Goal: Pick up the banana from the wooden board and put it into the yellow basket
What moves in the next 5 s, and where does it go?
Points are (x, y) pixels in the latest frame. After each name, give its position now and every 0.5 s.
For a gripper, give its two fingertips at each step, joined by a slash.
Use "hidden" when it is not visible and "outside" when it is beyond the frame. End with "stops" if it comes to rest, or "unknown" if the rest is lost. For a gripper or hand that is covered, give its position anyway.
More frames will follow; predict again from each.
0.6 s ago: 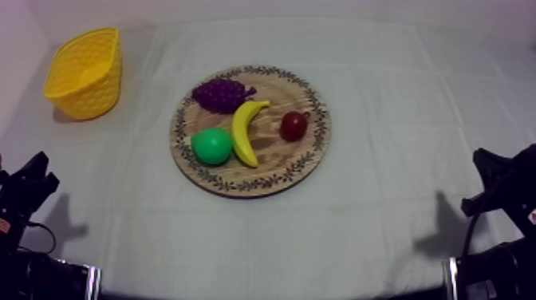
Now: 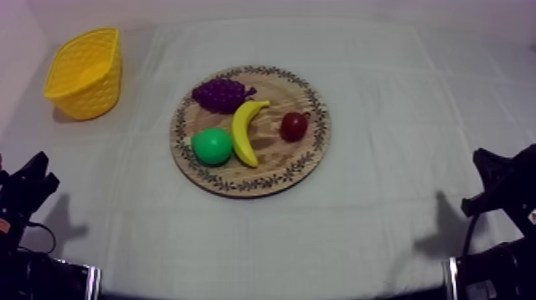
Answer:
yellow banana: (243, 132) (243, 132) (243, 132) (243, 132) (243, 132) (243, 132) (243, 132) (243, 132) (243, 132) (244, 133) (232, 107)
robot's left gripper: (45, 157)/(45, 157) (44, 160)/(44, 160) (38, 125)/(38, 125) (50, 62)/(50, 62) (139, 50)/(139, 50) (209, 48)/(211, 47) (201, 61)/(237, 58) (198, 93)/(252, 91) (223, 124)/(267, 127) (230, 133)/(262, 135) (233, 129)/(253, 130)

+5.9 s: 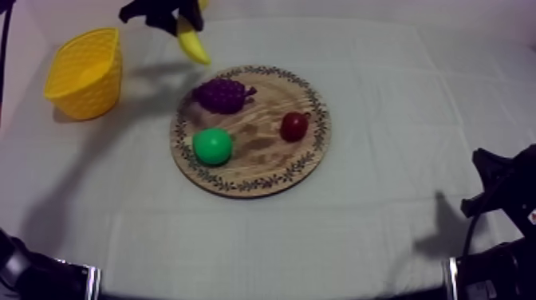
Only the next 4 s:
yellow banana: (190, 30) (119, 32) (82, 55) (70, 69) (68, 79) hidden hidden hidden hidden
robot's left gripper: (178, 38)/(199, 32) (108, 43)/(125, 36) (70, 64)/(87, 56) (56, 71)/(79, 60) (59, 67)/(66, 64) (50, 79)/(53, 78) (54, 125)/(54, 125) (60, 162)/(60, 162) (54, 165)/(54, 165)

